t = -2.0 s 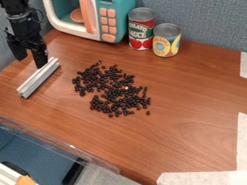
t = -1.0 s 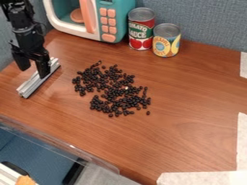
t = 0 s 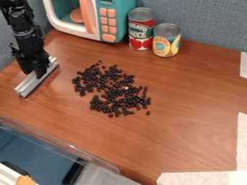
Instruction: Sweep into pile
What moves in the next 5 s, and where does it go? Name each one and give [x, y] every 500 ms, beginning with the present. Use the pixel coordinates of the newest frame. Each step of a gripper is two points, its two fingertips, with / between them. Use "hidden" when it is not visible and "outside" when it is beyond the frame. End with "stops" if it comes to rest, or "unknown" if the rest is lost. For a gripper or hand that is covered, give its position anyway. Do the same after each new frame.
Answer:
silver metal bar: [37, 77] [37, 77] [37, 77] [38, 76] [46, 71] [63, 62] [80, 61] [96, 61] [107, 62] [111, 66] [124, 83]
black beans: [111, 90] [111, 90] [111, 90] [111, 90] [111, 90] [111, 90] [111, 90] [111, 90] [112, 91] [113, 93] [118, 101]
black robot gripper: [29, 73]/[41, 77] [25, 73]/[45, 80] [27, 76]/[42, 81] [32, 75]/[43, 80] [41, 70]/[51, 75] [58, 62]/[68, 67] [75, 61]/[84, 67] [91, 61]/[100, 67] [103, 63]/[110, 70] [109, 67]/[114, 74] [123, 83]/[128, 92]

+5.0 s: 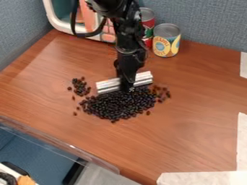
silver metal bar: [124, 83] [120, 78] [98, 56] [65, 54] [26, 68] [30, 80] [48, 91] [72, 93] [96, 94] [103, 90] [80, 73]
black beans: [118, 101] [119, 101] [119, 102] [119, 102] [119, 102] [119, 102] [119, 102] [121, 103] [125, 104] [128, 105] [128, 105]
black robot gripper: [123, 83]/[128, 92] [118, 78]/[123, 87] [94, 55]/[101, 62] [61, 53]/[69, 60] [22, 67]/[31, 73] [25, 81]/[36, 86] [43, 93]/[54, 97] [67, 95]/[78, 98] [90, 95]/[102, 98] [97, 92]/[109, 95] [74, 75]/[86, 78]

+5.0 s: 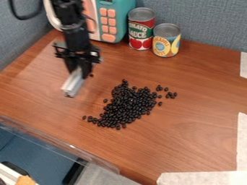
silver metal bar: [80, 73] [58, 75] [58, 71] [81, 77] [105, 84] [105, 83] [88, 76] [81, 110] [87, 110] [91, 108] [74, 86]
black robot gripper: [74, 75]/[86, 78] [53, 76]/[64, 80] [53, 70]/[62, 75] [77, 77]/[85, 84] [101, 84]/[109, 92] [100, 82]/[109, 90] [83, 75]/[93, 81] [76, 111]/[88, 114] [80, 113]/[94, 114] [85, 112]/[99, 112] [69, 90]/[83, 90]

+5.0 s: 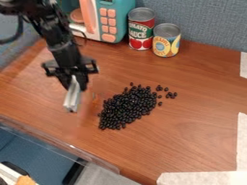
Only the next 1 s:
silver metal bar: [74, 86] [57, 86] [53, 87]
black robot gripper: [69, 90]/[83, 90] [52, 86]/[63, 91] [46, 88]/[58, 93]

